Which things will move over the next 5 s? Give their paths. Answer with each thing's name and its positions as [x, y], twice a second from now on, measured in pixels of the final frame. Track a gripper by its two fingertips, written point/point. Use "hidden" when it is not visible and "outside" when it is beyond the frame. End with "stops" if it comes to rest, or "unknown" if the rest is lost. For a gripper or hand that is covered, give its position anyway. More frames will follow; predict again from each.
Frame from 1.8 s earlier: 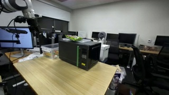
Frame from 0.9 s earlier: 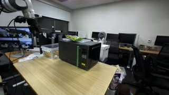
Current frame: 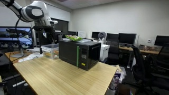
black microwave door: [69, 53] [69, 53] [69, 53] [69, 53] [69, 53] [69, 53] [69, 53] [68, 54] [64, 56] [62, 56] [62, 56]
gripper: [56, 44]/[52, 42] [69, 47]/[66, 46] [76, 47]/[73, 46] [80, 49]/[75, 49] [80, 51]/[75, 50] [80, 51]/[78, 51] [80, 51]/[78, 51] [75, 52]/[74, 52] [65, 49]/[64, 49] [61, 39]/[60, 41] [76, 44]/[75, 45]

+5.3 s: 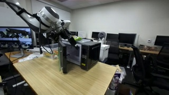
black microwave door: [62, 56] [58, 57] [50, 56] [42, 54] stops
gripper: [79, 49]/[79, 49] [67, 56]/[67, 56] [50, 48]/[50, 48] [43, 42]/[43, 42] [53, 48]/[53, 48] [37, 43]/[37, 43] [42, 46]/[42, 46] [50, 41]/[50, 41] [66, 31]/[65, 31] [71, 34]/[67, 34] [72, 34]/[67, 35]

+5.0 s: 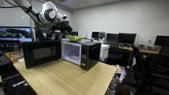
green snack bag: [74, 38] [74, 38] [76, 39] [75, 39] [75, 39] [76, 39] [77, 38] [77, 37] [77, 36] [77, 34] [75, 30]
gripper: [72, 34]/[67, 35] [74, 36]/[68, 38] [76, 36]/[70, 39] [75, 38]/[69, 42] [74, 38]/[69, 42] [75, 38]/[72, 40] [76, 37]/[74, 38] [76, 35]/[76, 35] [77, 33]/[77, 34] [77, 30]/[77, 31] [76, 25]/[76, 25]

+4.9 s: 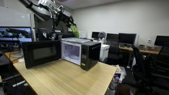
green snack bag: [75, 31] [72, 26] [66, 27] [61, 34] [57, 43] [55, 48] [56, 49] [57, 51] [60, 49] [60, 52] [61, 51]
gripper: [76, 25]/[76, 25] [74, 20]/[74, 21] [68, 21]/[68, 22] [63, 30]/[63, 30] [60, 37]/[60, 37] [57, 42]/[57, 42] [58, 45]/[58, 45] [60, 46]/[60, 46] [62, 43]/[62, 44] [62, 47]/[62, 47] [64, 44]/[64, 44]

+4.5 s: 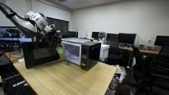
green snack bag: [60, 52] [61, 51] [62, 50] [63, 49] [63, 50] [63, 52] [64, 52] [65, 50] [66, 50] [66, 52] [67, 52]
gripper: [62, 47]/[62, 47] [64, 44]/[64, 44] [64, 45]/[64, 46] [64, 45]/[64, 45] [64, 45]/[63, 45] [64, 47]/[64, 47] [66, 47]/[66, 47] [66, 45]/[66, 46] [67, 44]/[67, 45] [68, 46]/[67, 46] [69, 47]/[69, 47]

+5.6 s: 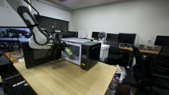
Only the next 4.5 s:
green snack bag: [68, 52] [69, 51] [70, 51] [71, 53] [72, 55] [75, 56] [75, 57] [74, 57] stops
gripper: [70, 46]/[69, 46] [71, 45]/[70, 45] [71, 45]/[70, 46] [71, 47]/[71, 47] [73, 49]/[73, 49] [78, 51]/[78, 51] [80, 53]/[79, 54] [78, 53]/[73, 55] [74, 57]/[68, 57] [69, 63]/[63, 62]

